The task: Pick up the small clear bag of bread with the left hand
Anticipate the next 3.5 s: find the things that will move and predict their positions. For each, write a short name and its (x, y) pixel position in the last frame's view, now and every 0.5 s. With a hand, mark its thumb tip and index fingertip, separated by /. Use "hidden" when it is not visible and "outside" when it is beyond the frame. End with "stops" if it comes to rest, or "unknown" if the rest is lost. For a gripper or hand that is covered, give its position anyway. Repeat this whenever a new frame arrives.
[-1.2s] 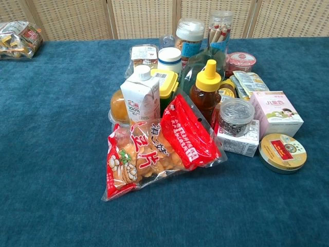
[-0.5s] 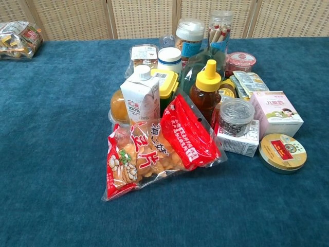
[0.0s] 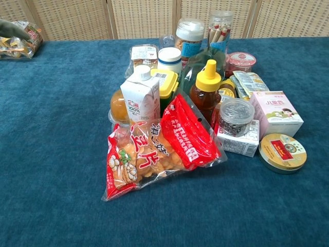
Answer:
small clear bag of bread: (142, 62) (142, 62) (142, 62) (142, 62) (142, 61) (137, 60) (120, 40) (82, 12)
left robot hand: (0, 79)/(29, 38) (59, 76)/(83, 37) (103, 70)/(120, 36) (139, 68)/(151, 38) (142, 72)/(155, 46) (138, 70)/(148, 49) (123, 48)/(130, 27) outside

